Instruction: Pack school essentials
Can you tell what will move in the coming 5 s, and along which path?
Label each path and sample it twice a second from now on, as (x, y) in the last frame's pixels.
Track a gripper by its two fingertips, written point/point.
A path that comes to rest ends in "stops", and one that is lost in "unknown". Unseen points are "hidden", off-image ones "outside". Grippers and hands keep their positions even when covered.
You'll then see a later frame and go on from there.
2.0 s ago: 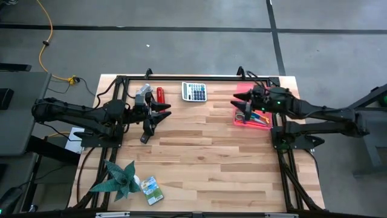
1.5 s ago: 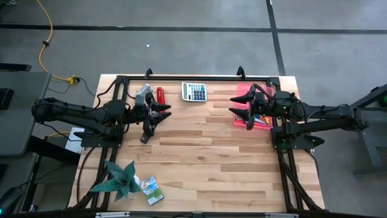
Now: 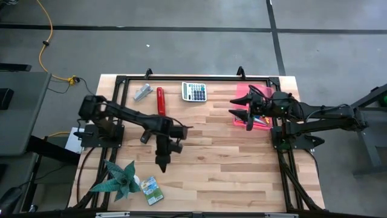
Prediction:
crayon box: (152, 190) (152, 190) (152, 190) (152, 190) (152, 190) (152, 191) (175, 159) (191, 131) (196, 112) (195, 117) (194, 122)
robot's left gripper: (164, 169)/(164, 172) (163, 172)/(163, 175) (156, 180)/(155, 184) (153, 176)/(151, 180) (152, 178)/(150, 182) (151, 181)/(151, 181) (168, 167)/(168, 167) (181, 125)/(181, 125) (186, 114)/(186, 114) (184, 123)/(184, 123) (183, 125)/(183, 125)
robot's right gripper: (229, 110)/(230, 102) (229, 111)/(230, 103) (229, 111)/(230, 103) (229, 111)/(230, 103) (229, 110)/(230, 102) (229, 110)/(230, 102) (229, 109)/(230, 101) (229, 109)/(230, 101) (226, 113)/(226, 105) (217, 117)/(217, 110) (207, 122)/(206, 113)

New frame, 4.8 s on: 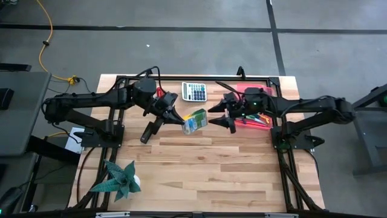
crayon box: (194, 122) (195, 124) (196, 124) (202, 119) (213, 107) (218, 96) (236, 106) (252, 114) (259, 117) (261, 119) (262, 119)
robot's left gripper: (184, 123)/(184, 123) (183, 125)/(183, 125) (184, 123)/(184, 123) (185, 118)/(184, 119) (173, 99)/(171, 105) (171, 105)/(169, 110) stops
robot's right gripper: (209, 121)/(208, 112) (204, 126)/(200, 118) (203, 127)/(200, 122) (203, 122)/(203, 120) (220, 104)/(219, 102) (222, 98)/(222, 95) (236, 102)/(237, 100) (260, 109)/(261, 106) (264, 114)/(265, 111) (262, 116)/(262, 113) (262, 118)/(262, 113)

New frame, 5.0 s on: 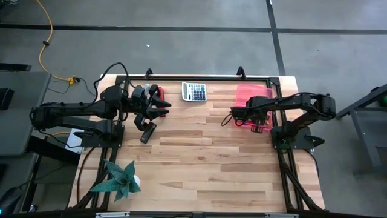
pink pencil case: (253, 107) (253, 107) (253, 107) (253, 107) (253, 106) (251, 103) (250, 99) stops
robot's left gripper: (171, 106)/(169, 111) (171, 106)/(169, 111) (171, 106)/(169, 111) (171, 105)/(169, 110) (171, 105)/(169, 110) (171, 105)/(169, 110) (171, 105)/(169, 110) (202, 107)/(202, 108) (233, 114)/(233, 114) stops
robot's right gripper: (262, 118)/(262, 113) (264, 123)/(265, 115) (260, 125)/(263, 119) (263, 128)/(264, 128) (266, 128)/(266, 128) (265, 122)/(265, 122) (259, 118)/(259, 118) (258, 114)/(258, 114) (260, 116)/(260, 116) stops

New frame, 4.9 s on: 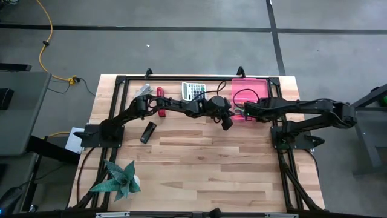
pink pencil case: (250, 99) (246, 97) (245, 96) (241, 93) (239, 91) (239, 92) (237, 95) (234, 100) stops
robot's left gripper: (234, 114)/(234, 114) (234, 115)/(234, 115) (233, 114)/(233, 114) (233, 115)/(233, 115) (236, 109)/(236, 109) (219, 84)/(219, 84) (188, 93)/(188, 93) (188, 97)/(188, 97) (204, 104)/(204, 104) (232, 121)/(232, 121) (232, 120)/(232, 120)
robot's right gripper: (261, 118)/(261, 118) (257, 114)/(257, 114) (265, 113)/(265, 113) (259, 108)/(259, 108) (253, 104)/(253, 104) (237, 106)/(237, 106) (233, 115)/(233, 115) (219, 116)/(219, 116) (247, 108)/(247, 108) (254, 115)/(254, 115) (251, 116)/(251, 116)

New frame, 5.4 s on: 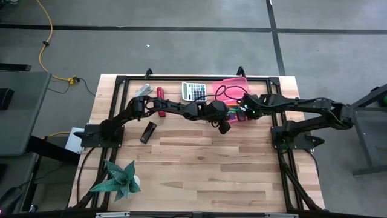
crayon box: (244, 108) (236, 105) (241, 110) stops
pink pencil case: (233, 101) (224, 100) (228, 103) stops
robot's left gripper: (229, 119)/(229, 119) (228, 122)/(228, 122) (228, 124)/(228, 124) (229, 124)/(229, 124) (229, 124)/(229, 124) (229, 122)/(229, 122) (226, 103)/(226, 103) (180, 106)/(180, 106) (156, 105)/(156, 105) (156, 110)/(156, 110) (150, 118)/(150, 118)
robot's right gripper: (248, 116)/(248, 116) (242, 112)/(242, 112) (246, 107)/(246, 107) (244, 115)/(244, 115) (241, 118)/(241, 118) (243, 110)/(243, 110) (240, 103)/(240, 103) (226, 107)/(226, 107) stops

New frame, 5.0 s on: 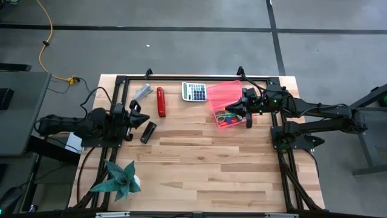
robot's left gripper: (150, 118)/(150, 118) (152, 126)/(152, 126) stops
robot's right gripper: (225, 108)/(225, 108) (226, 108)/(226, 108) (236, 115)/(236, 115) (247, 117)/(247, 117) (247, 118)/(247, 118) (243, 124)/(243, 124) stops

